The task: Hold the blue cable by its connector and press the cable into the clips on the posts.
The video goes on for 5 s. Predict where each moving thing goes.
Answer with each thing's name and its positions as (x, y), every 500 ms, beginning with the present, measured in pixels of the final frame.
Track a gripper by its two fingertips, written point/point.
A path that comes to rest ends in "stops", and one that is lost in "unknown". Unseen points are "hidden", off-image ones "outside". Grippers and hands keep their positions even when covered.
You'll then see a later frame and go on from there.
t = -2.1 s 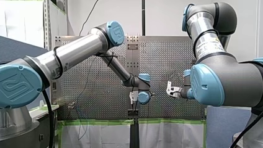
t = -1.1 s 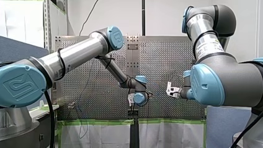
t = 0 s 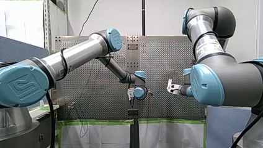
thin blue cable: (120, 101) (120, 101) (121, 101) (121, 101) (122, 101) (122, 103) (122, 102) (122, 102) (123, 101) (123, 99) (122, 96)
left gripper: (150, 90)/(149, 92) (149, 90)/(148, 92) (149, 92)/(148, 94) (151, 93)/(150, 95) (155, 91)/(154, 94) (154, 95)/(152, 98) (155, 94)/(154, 97) (155, 94)/(154, 96) (156, 92)/(155, 94) (156, 90)/(155, 92) (153, 84)/(153, 87)

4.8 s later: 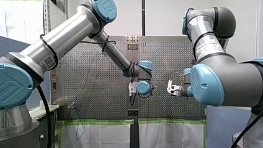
thin blue cable: (122, 97) (120, 93) (118, 89) (116, 86) (114, 84) (113, 82) stops
left gripper: (156, 87)/(155, 89) (150, 81)/(149, 83) (145, 76)/(144, 79) (138, 72)/(137, 75) (130, 73)/(128, 75) (125, 69)/(124, 72) stops
right gripper: (168, 87)/(168, 92) (168, 87)/(168, 92) (168, 87)/(168, 92) (168, 87)/(169, 92) (171, 84)/(172, 89) (173, 77)/(174, 82) stops

